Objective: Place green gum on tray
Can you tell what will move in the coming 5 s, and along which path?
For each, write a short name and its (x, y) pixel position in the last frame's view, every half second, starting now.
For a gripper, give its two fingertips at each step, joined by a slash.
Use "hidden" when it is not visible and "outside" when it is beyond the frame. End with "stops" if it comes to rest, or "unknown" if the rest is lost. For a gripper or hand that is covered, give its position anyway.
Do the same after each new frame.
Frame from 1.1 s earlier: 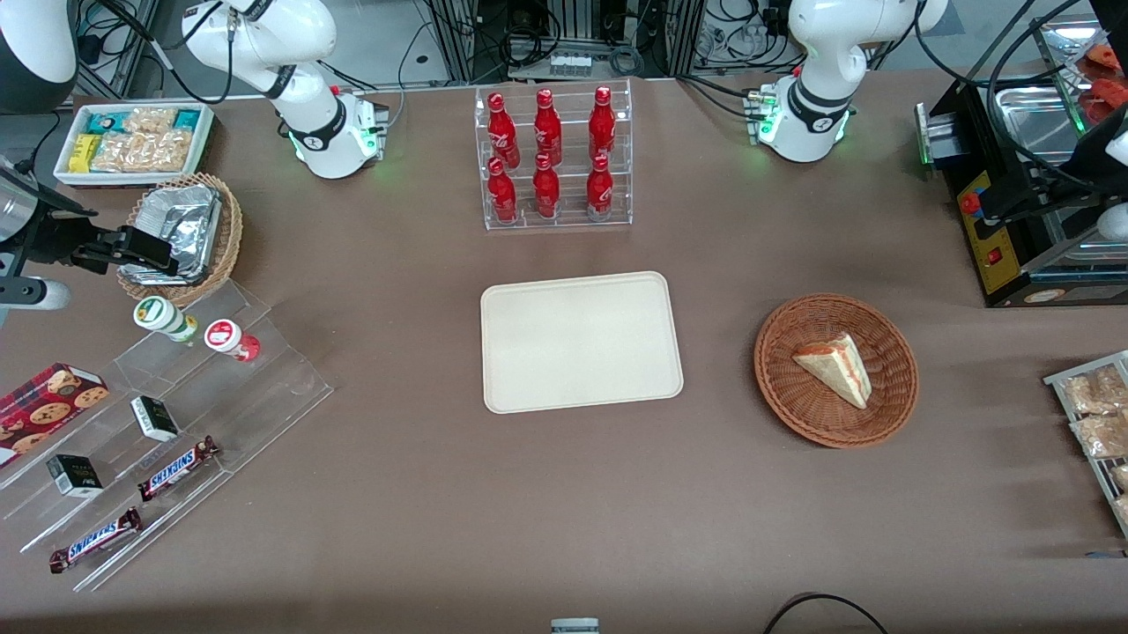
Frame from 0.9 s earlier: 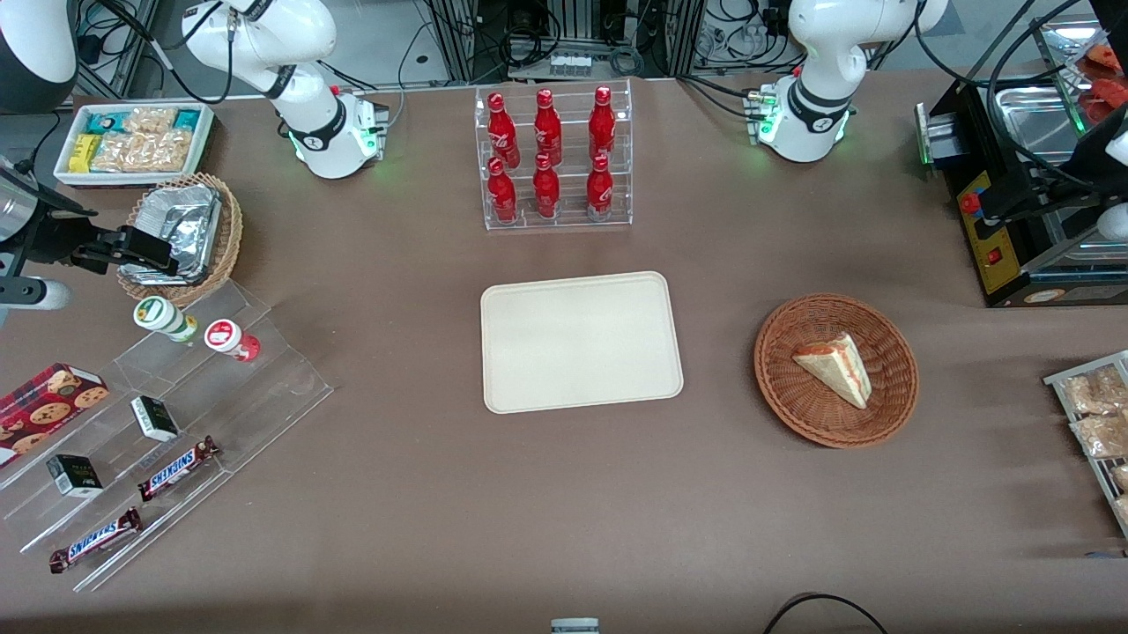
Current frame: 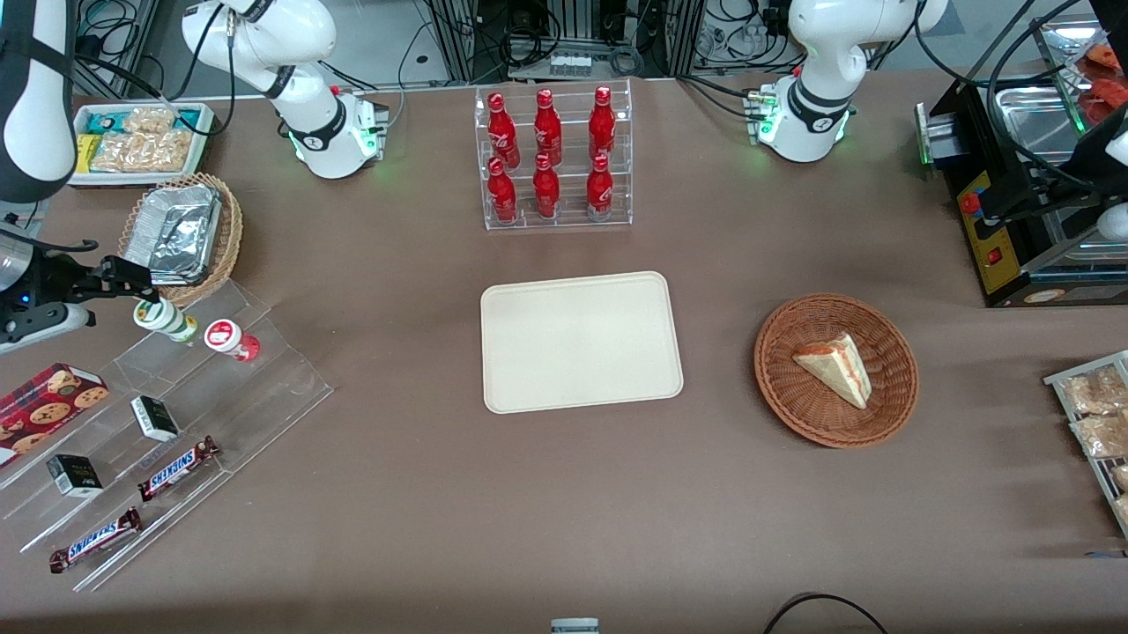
green gum bottle: (166, 319) (166, 319) (166, 319) (166, 319) (166, 319) (166, 319) (167, 313) (185, 299) (304, 296) hidden hidden
gripper: (98, 319)/(157, 299) (96, 332)/(150, 301) (109, 337)/(160, 307) (124, 332)/(173, 304) (128, 330)/(175, 303) (141, 325)/(171, 308) (139, 322)/(168, 304) (161, 305)/(194, 285) (276, 290)/(312, 277) (406, 299)/(442, 295) (517, 306)/(550, 309)

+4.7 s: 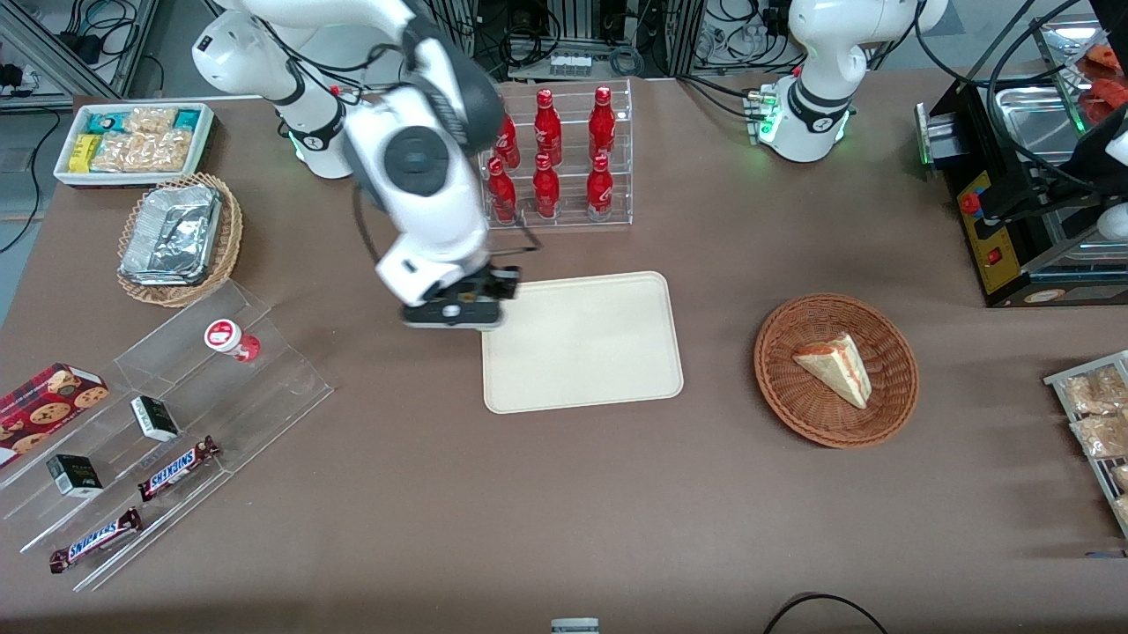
gripper: (463, 303)/(497, 303) (543, 310)/(574, 314) (563, 311)/(592, 315) (567, 315)/(595, 318) (569, 314)/(596, 319) (561, 311)/(604, 318) (491, 320)/(543, 323) (348, 289)/(406, 292) (224, 266)/(284, 265) (159, 271)/(219, 266) (135, 271)/(196, 268)

